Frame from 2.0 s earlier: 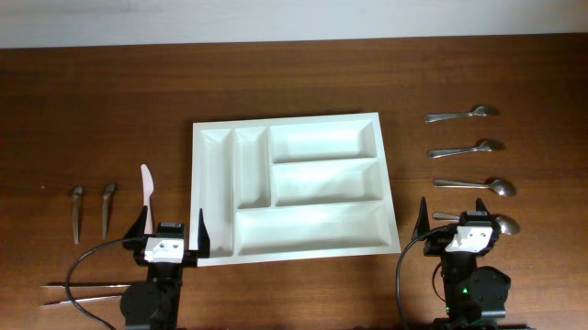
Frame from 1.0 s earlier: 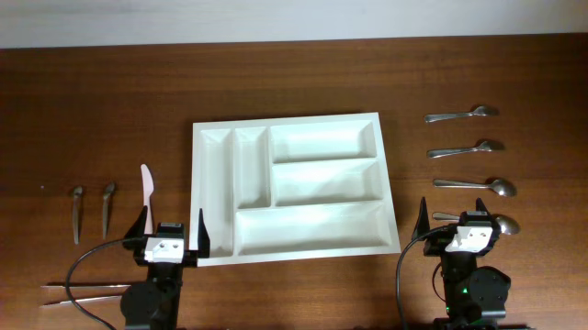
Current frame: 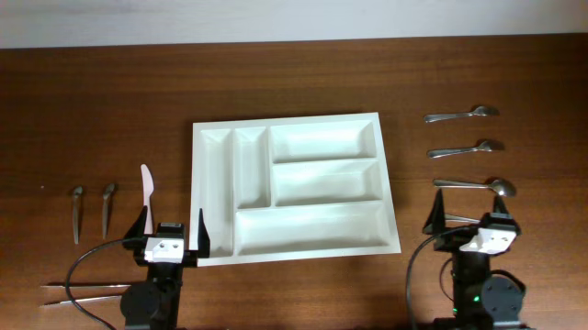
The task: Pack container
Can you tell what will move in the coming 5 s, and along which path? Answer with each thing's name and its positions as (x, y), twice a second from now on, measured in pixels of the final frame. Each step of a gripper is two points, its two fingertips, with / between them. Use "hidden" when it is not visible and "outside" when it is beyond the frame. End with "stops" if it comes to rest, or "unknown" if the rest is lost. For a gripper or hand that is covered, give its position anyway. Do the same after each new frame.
robot's right gripper: (440, 191)/(494, 195) (473, 195)/(534, 206) (513, 219)/(545, 273) (532, 195)/(546, 252) (537, 204)/(545, 252) (518, 198)/(531, 242) (492, 205)/(498, 248) (492, 203)/(495, 245) (477, 214)/(483, 254) (470, 205)/(478, 245) (474, 207)/(482, 247)

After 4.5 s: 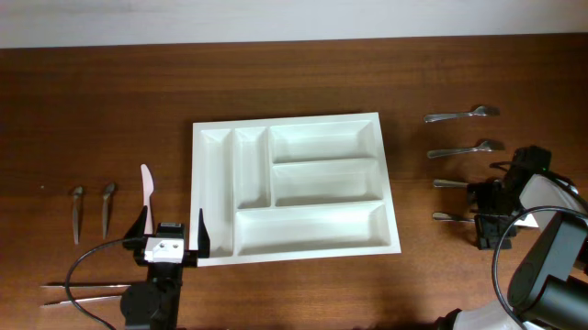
large metal spoon: (478, 221) (478, 221) (478, 221) (478, 222) (478, 223) (478, 225) (478, 227) (476, 209) (472, 164) (383, 159) (345, 179)
robot's right gripper: (470, 205)/(478, 245) (474, 207)/(482, 247) (480, 211)/(488, 249) (481, 216)/(488, 247) (483, 224)/(487, 241) (485, 227)/(487, 236) (486, 228)/(487, 231) (488, 227)/(488, 227) (477, 161)/(477, 161) (390, 156)/(390, 157) (350, 174)/(351, 176)

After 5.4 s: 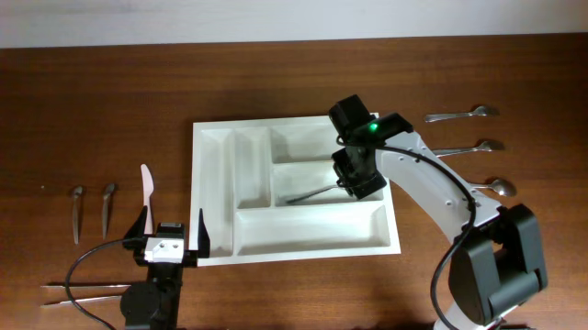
robot's right gripper: (346, 181)/(352, 190) (401, 122)/(425, 159) (487, 146)/(510, 185) (480, 162)/(501, 197) (476, 161)/(493, 197) (475, 173)/(491, 209) (476, 171)/(492, 207) (474, 169)/(489, 205) (473, 171)/(489, 207) (473, 173)/(489, 208) (479, 186)/(483, 195)

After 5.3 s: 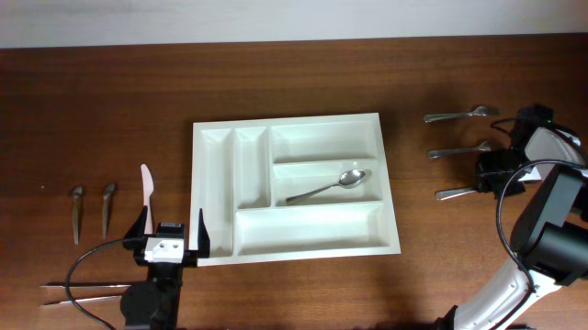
large metal spoon: (477, 189) (471, 183) (423, 156) (374, 166) (337, 181) stops
robot's right gripper: (480, 189)/(481, 192) (485, 180)/(485, 181) (421, 152)/(421, 152) (376, 166)/(377, 166) (337, 180)/(337, 181) (327, 163)/(337, 184) (391, 118)/(405, 155) (463, 119)/(475, 158) (465, 128)/(481, 164) (465, 135)/(484, 169) (463, 141)/(482, 175)

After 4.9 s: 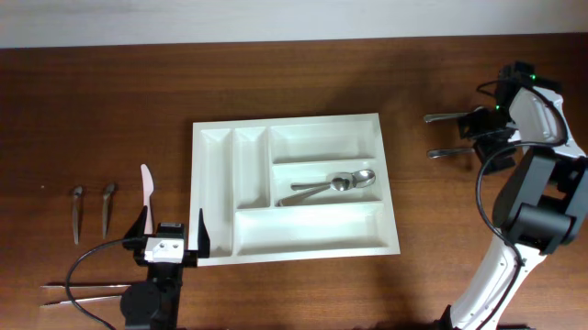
metal fork: (467, 149) (467, 149) (467, 149) (468, 152) (469, 156) (477, 125) (397, 110) (339, 123) (325, 136) (321, 147) (316, 157)
robot's right gripper: (464, 139)/(483, 173) (462, 144)/(481, 177) (461, 148)/(480, 179) (468, 151)/(477, 166) (473, 156)/(473, 157) (480, 125)/(480, 125) (391, 100)/(392, 100) (340, 124)/(340, 124) (335, 139)/(335, 140) (334, 127)/(339, 148) (377, 80)/(389, 118)

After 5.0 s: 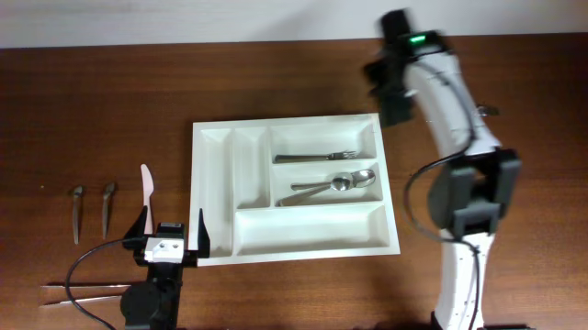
robot's right gripper: (377, 80)/(389, 118) (491, 69)/(503, 109) (500, 84)/(515, 123) (472, 98)/(489, 133) (467, 102)/(486, 135) (465, 105)/(484, 139) (469, 106)/(470, 107) (462, 87)/(462, 87) (455, 102)/(455, 102) (452, 108)/(452, 108) (466, 131)/(466, 131)

